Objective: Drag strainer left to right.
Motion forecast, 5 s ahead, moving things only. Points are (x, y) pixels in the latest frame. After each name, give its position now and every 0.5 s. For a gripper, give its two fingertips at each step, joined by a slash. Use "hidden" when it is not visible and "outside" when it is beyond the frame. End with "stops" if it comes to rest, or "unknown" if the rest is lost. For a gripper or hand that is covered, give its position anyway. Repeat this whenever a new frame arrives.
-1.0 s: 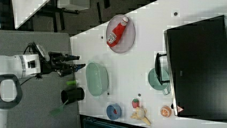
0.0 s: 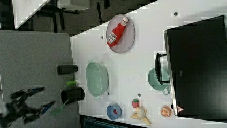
green oval strainer: (97, 79) (97, 79) (97, 79) (97, 79) (97, 79) (99, 78) (104, 77) (114, 79) (122, 78) (130, 77) (135, 77)
robot gripper: (45, 88)/(55, 102) (61, 83)/(67, 96) (76, 77)/(78, 90) (85, 75)/(87, 88) (94, 72)/(96, 86) (101, 70)/(103, 84) (106, 69)/(108, 84) (118, 70)/(120, 86) (128, 69)/(129, 86) (137, 68)/(138, 86) (144, 68)/(144, 86)

